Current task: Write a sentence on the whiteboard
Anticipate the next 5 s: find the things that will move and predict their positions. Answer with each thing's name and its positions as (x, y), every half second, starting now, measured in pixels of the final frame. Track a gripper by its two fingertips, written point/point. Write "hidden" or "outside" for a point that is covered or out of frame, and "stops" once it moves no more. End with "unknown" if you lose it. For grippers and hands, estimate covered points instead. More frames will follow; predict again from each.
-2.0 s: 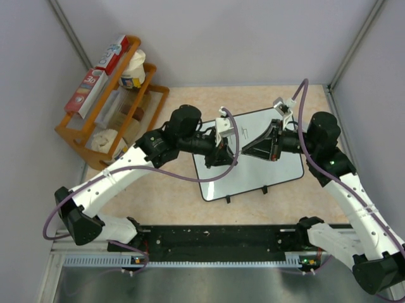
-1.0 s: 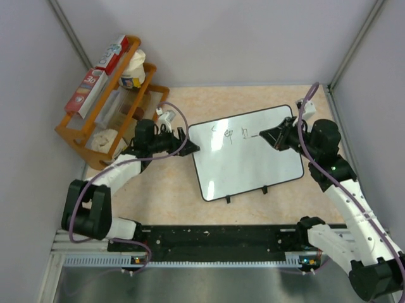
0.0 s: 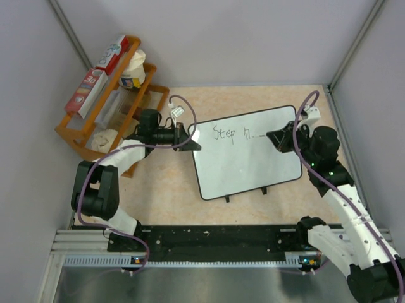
whiteboard marker: (270, 135) (265, 130) (265, 126) (261, 126) (261, 127) (263, 128) (265, 126) (263, 124) (262, 125) (263, 129) (264, 132)
robot's right gripper: (269, 132)/(270, 132) (264, 127)/(266, 127) (265, 124)/(266, 124) (262, 124)/(263, 124) (261, 126)/(263, 126) (264, 125)/(265, 125) (266, 124)/(268, 124) (262, 121)/(264, 121) (263, 122)/(264, 122) (263, 128)/(265, 128) (265, 131)/(267, 131)

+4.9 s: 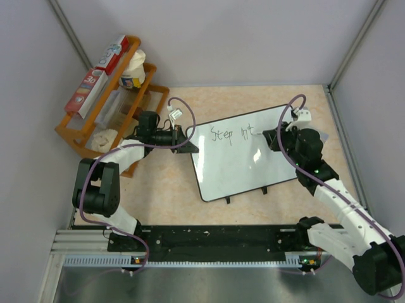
whiteboard marker: (264, 133) (266, 132) (268, 128) (267, 129) (267, 132) (269, 132) (268, 127) (270, 125) (274, 129) (248, 148) (230, 154)
robot's right gripper: (265, 131)/(266, 131) (267, 130)/(269, 130) (270, 126)/(271, 126) (268, 127)/(269, 127) (268, 131)/(270, 131) (271, 131)/(273, 131) (270, 125)/(271, 125) (269, 124)/(270, 124) (273, 127)/(274, 127) (248, 145)/(249, 145) (228, 152)/(229, 152)

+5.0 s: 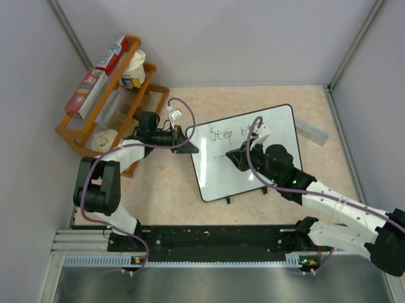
whiteboard marker: (228, 155) (228, 154) (230, 156) (232, 157) (233, 154) (232, 152) (232, 154) (232, 155) (231, 159) (229, 163) (235, 155)
robot's right gripper: (227, 152)/(228, 152) (227, 152)/(229, 151) (229, 153)/(231, 153) (232, 156)/(233, 156) (234, 152)/(235, 151) (233, 150)/(234, 150) (233, 151)/(234, 151) (232, 154)/(233, 153) (231, 157)/(233, 157) (229, 161)/(230, 161) (233, 152)/(235, 152)

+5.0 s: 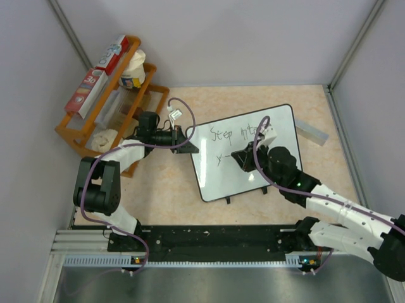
robot's right gripper: (233, 153)/(235, 152) (236, 151)/(238, 151) (235, 150)/(237, 150) (234, 152)/(236, 152) (235, 154)/(237, 153) (238, 152)/(239, 151) (237, 151)/(238, 150) (241, 147)/(243, 146) (239, 149)/(240, 149) (239, 150)/(240, 149) (239, 154)/(241, 153)

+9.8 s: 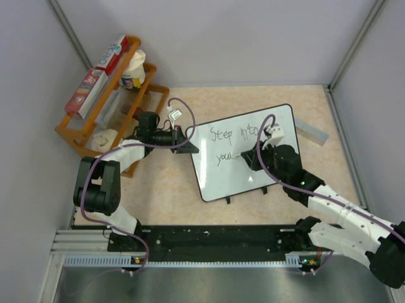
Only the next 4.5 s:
whiteboard marker: (242, 155) (242, 152) (243, 150) (245, 151) (247, 151) (252, 147) stops
robot's right gripper: (243, 152)/(245, 152) (243, 148)/(244, 148) (243, 148)/(245, 148) (245, 147)/(247, 147) (247, 150)/(249, 149) (252, 144)/(254, 144) (254, 144)/(255, 144) (254, 148)/(255, 148) (255, 156)/(256, 155) (256, 148)/(257, 147)

